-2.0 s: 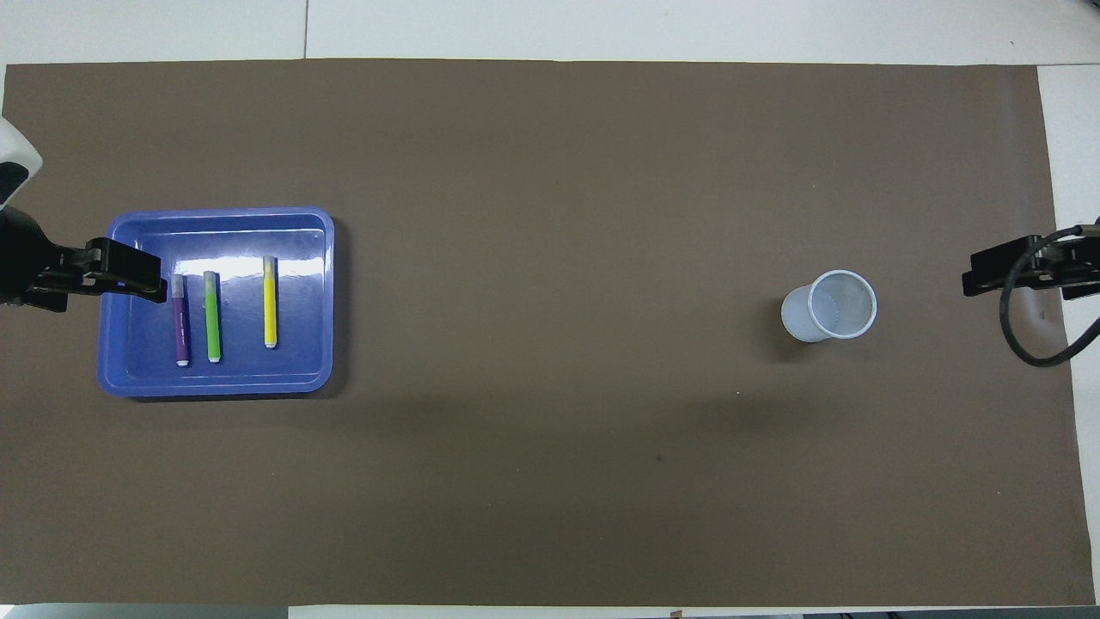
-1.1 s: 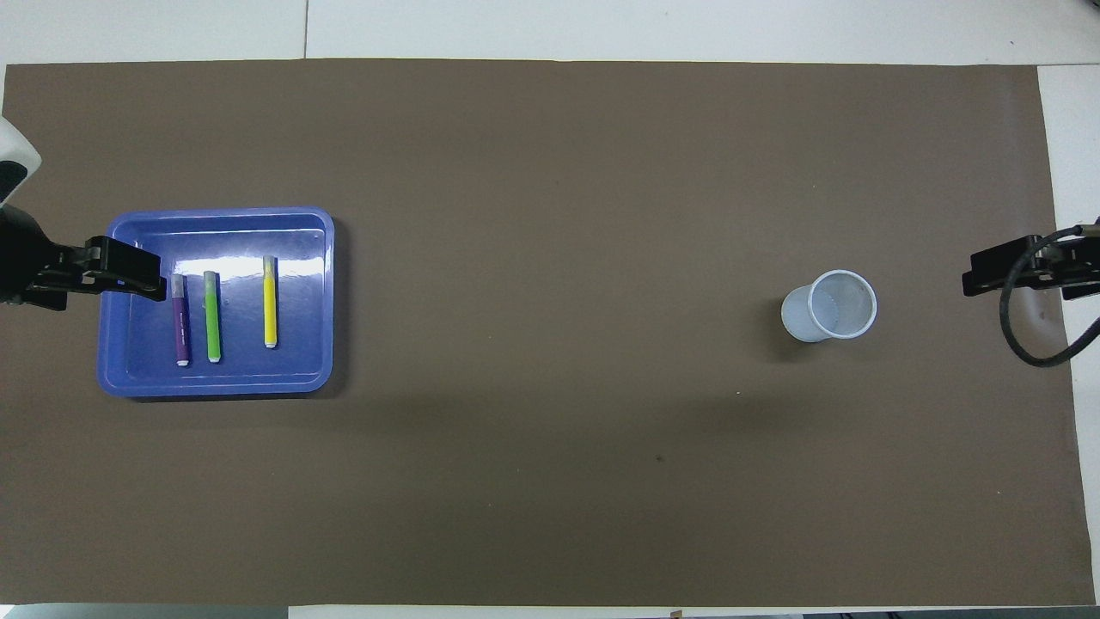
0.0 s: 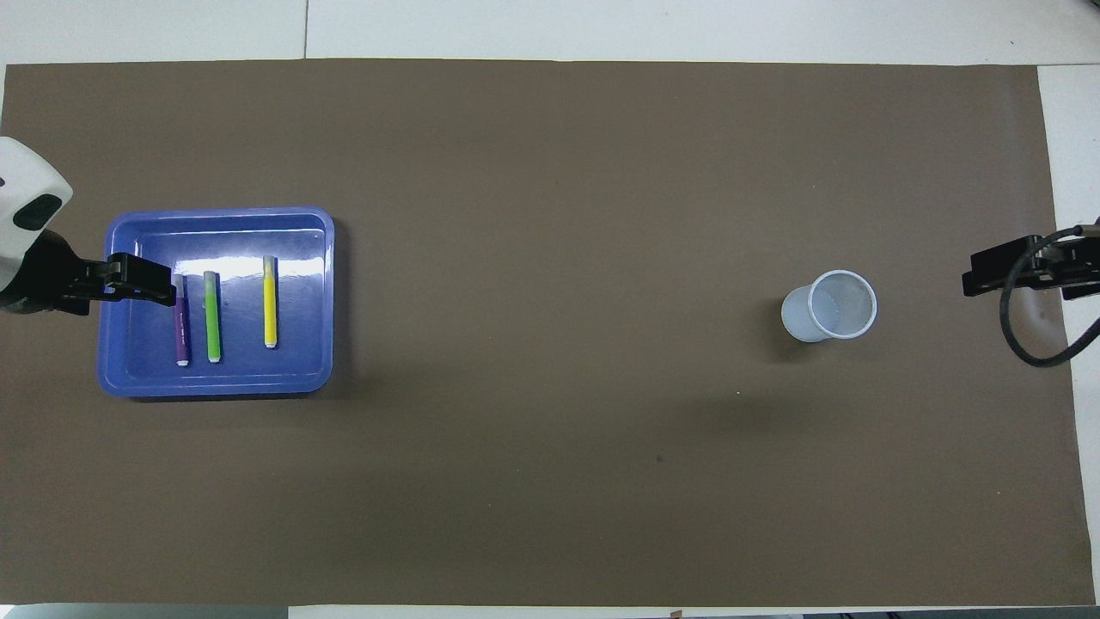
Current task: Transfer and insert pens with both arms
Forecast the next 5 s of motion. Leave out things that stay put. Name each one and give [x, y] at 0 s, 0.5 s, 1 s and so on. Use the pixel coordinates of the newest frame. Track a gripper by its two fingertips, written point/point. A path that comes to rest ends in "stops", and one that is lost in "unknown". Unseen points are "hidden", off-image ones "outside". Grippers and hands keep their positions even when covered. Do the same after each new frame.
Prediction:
purple pen: [181, 320] [181, 320] [181, 320] [181, 320] [181, 320] [179, 320] [184, 312] [199, 297] [282, 297] [385, 308] [488, 321]
robot's left gripper: [166, 294]/[83, 303] [163, 295]/[94, 299] [179, 301]/[118, 304] [190, 310]/[139, 313] [192, 316]/[147, 319] [189, 315]/[162, 317] [181, 314]/[171, 315] [196, 286]/[185, 288] [287, 276]/[277, 286] [385, 295]/[378, 309] [482, 313]/[480, 328]
robot's right gripper: [1065, 288]/[972, 285] [1065, 288]/[972, 285] [1065, 288]/[972, 285] [1065, 288]/[972, 285] [1065, 289]/[972, 285] [1058, 291]/[964, 288] [999, 298]/[922, 289] [912, 306]/[849, 290] [886, 329]/[824, 307] [814, 316]/[769, 274] [671, 311]/[630, 255]

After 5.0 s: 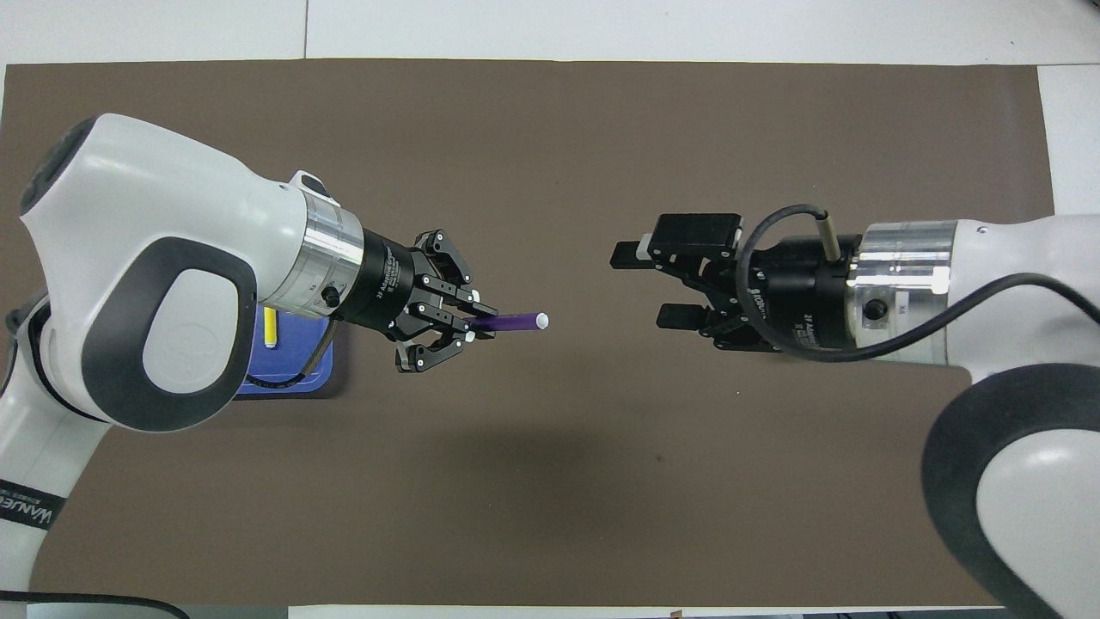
purple pen: [495, 322] [519, 311] [521, 315] [522, 313] [524, 309] [522, 309] [530, 314] [613, 314] [745, 299] [838, 291] [865, 290]
robot's left gripper: [486, 314]/[484, 329] [504, 305]/[505, 320] [509, 306]/[511, 322] [510, 306]/[511, 321] [509, 301]/[511, 316] [510, 301]/[512, 317] [511, 301]/[513, 316] [502, 268]/[512, 342] [493, 257]/[505, 345] [475, 270]/[464, 356] [376, 273]/[338, 339]
robot's right gripper: [662, 313]/[620, 257] [611, 327]/[573, 286] [576, 329]/[544, 298] [574, 313]/[549, 289] [572, 310]/[549, 287] [560, 304]/[551, 295] [561, 303]/[552, 294] [649, 305]/[637, 300] [847, 263]/[833, 267] [897, 268]/[884, 274] [875, 275]/[864, 281]

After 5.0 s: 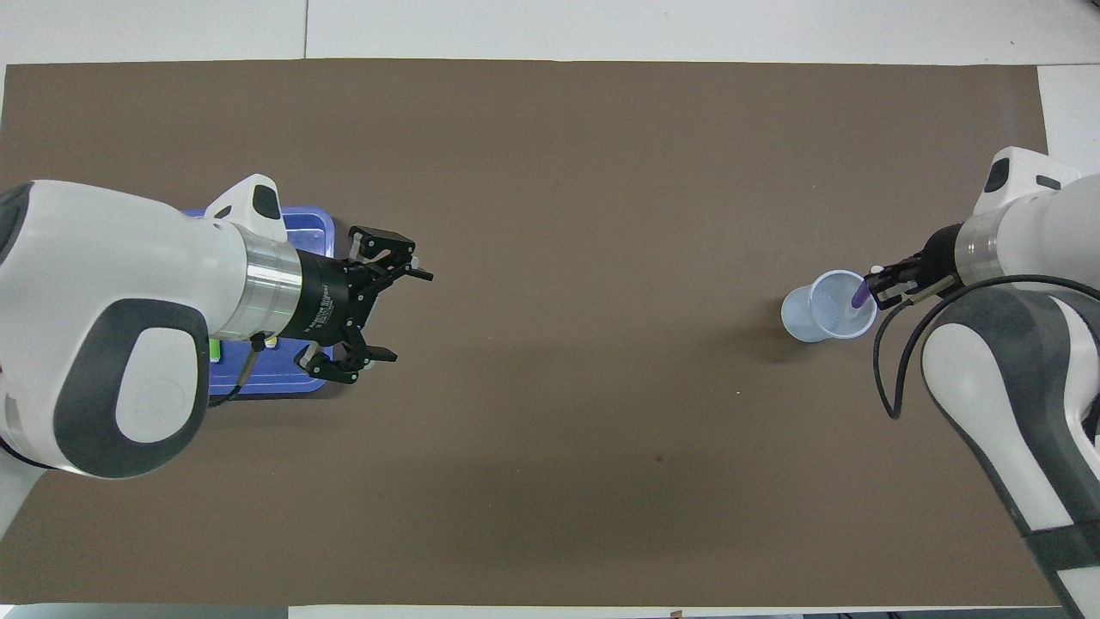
purple pen: [864, 291] [840, 300] [831, 309] [825, 301] [825, 301] [825, 301] hidden hidden [825, 301] stops
green pen: [211, 316] [211, 316] [211, 316] [211, 316] [211, 316] [212, 316] [212, 316] [213, 315] [225, 311] [387, 299] [440, 308]
robot's left gripper: [367, 273]/[326, 337] [273, 301]/[215, 330] [247, 302]/[188, 302] [240, 301]/[181, 291] [237, 301]/[189, 292] [230, 303]/[189, 296] [218, 301]/[208, 299] [204, 299]/[193, 299] [253, 282]/[243, 291] [373, 286]/[367, 300] [435, 299]/[431, 313]
robot's right gripper: [874, 274]/[862, 280] [855, 288]/[843, 294] [853, 296]/[838, 304] [887, 272]/[831, 301] [817, 264]/[759, 278] [686, 290]/[638, 259] [585, 296]/[541, 247] [514, 314]/[469, 261] [517, 312]/[473, 257] [513, 313]/[469, 259] [482, 330]/[435, 283]

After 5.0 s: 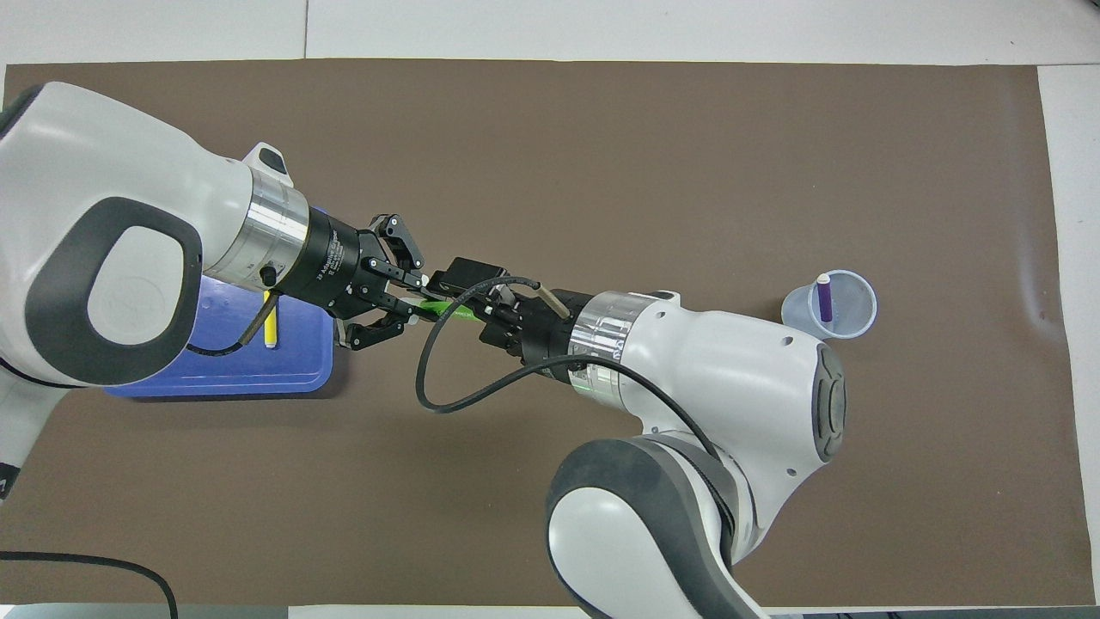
green pen: [440, 308] [443, 311] [444, 311] [445, 311] [447, 311] [633, 288] [876, 292] [868, 293] [841, 306] stops
robot's left gripper: [435, 298]/[431, 312] [430, 301]/[426, 315] [431, 299]/[427, 313] [432, 298]/[429, 312] [433, 286]/[427, 312] [381, 236]/[356, 316] [338, 275]/[280, 317] [305, 297]/[239, 301] [295, 291]/[233, 287] [291, 288]/[243, 283] [279, 284]/[262, 282]
robot's right gripper: [483, 329]/[434, 282] [482, 316]/[452, 290] [475, 319]/[445, 293] [464, 311]/[451, 301] [466, 311]/[456, 302] [650, 279]/[638, 274] [903, 275]/[891, 282] [885, 278]/[873, 286] [895, 276]/[856, 301] [843, 275]/[785, 295] [731, 308]/[675, 286]

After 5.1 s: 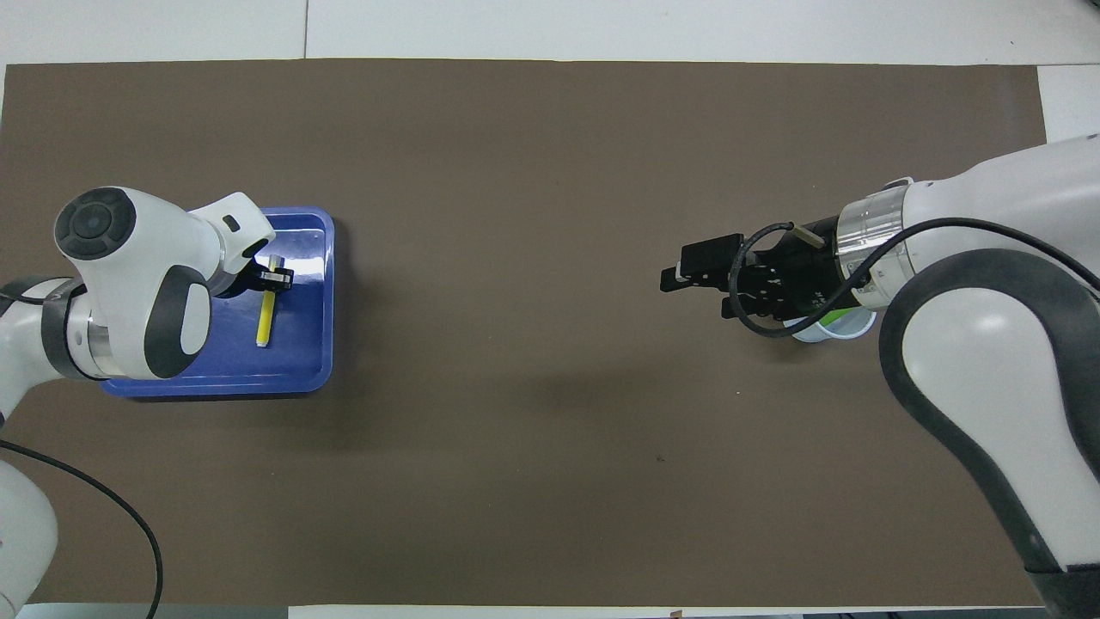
yellow pen: [268, 301] [258, 305] [244, 309] [301, 299] [381, 286] [439, 288] [465, 297] [465, 295] [469, 293] [472, 291] [477, 292]
robot's left gripper: [275, 283]/[264, 282] [268, 286]/[257, 285] [253, 286]/[241, 286] [319, 272]/[310, 282] [400, 269]/[394, 283] [447, 280]/[444, 295] [450, 288]/[448, 303] [453, 287]/[451, 302] [457, 285]/[456, 300] stops
robot's right gripper: [718, 308]/[662, 282] [670, 312]/[614, 276] [660, 313]/[604, 277] [627, 319]/[570, 278] [574, 318]/[518, 273] [539, 335]/[486, 299] [517, 321]/[477, 295] [513, 315]/[475, 291] [508, 305]/[479, 287] [511, 299]/[483, 280] [502, 289]/[491, 282]

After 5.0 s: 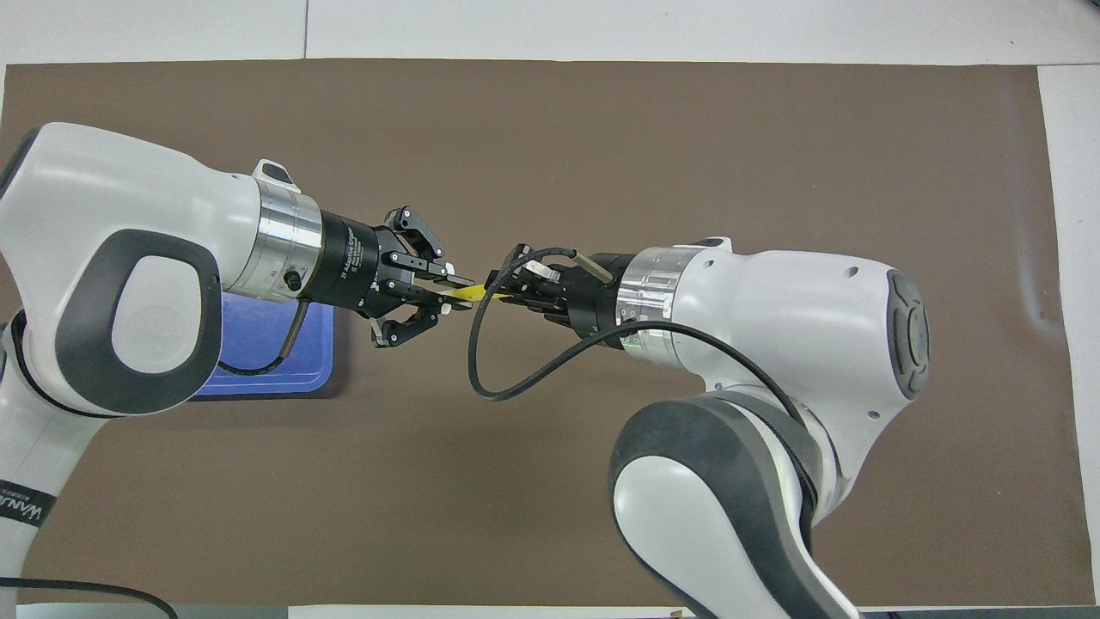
yellow pen: [478, 292] [483, 292] [507, 300] [638, 312] [806, 300] [847, 294] stops
robot's left gripper: [464, 285]/[463, 300] [468, 284]/[466, 299] [461, 245]/[460, 309] [439, 221]/[434, 306] [424, 222]/[413, 306] [397, 227]/[370, 303] [276, 266]/[216, 317] [200, 282]/[116, 299] [186, 296]/[99, 299] stops
robot's right gripper: [502, 289]/[491, 282] [507, 288]/[495, 280] [512, 294]/[501, 286] [687, 299]/[675, 298] [826, 282]/[813, 285] [867, 277]/[856, 283] [858, 272]/[847, 280] [870, 276]/[841, 299] [889, 261]/[833, 307] [954, 264]/[877, 302] [1028, 245]/[938, 276]

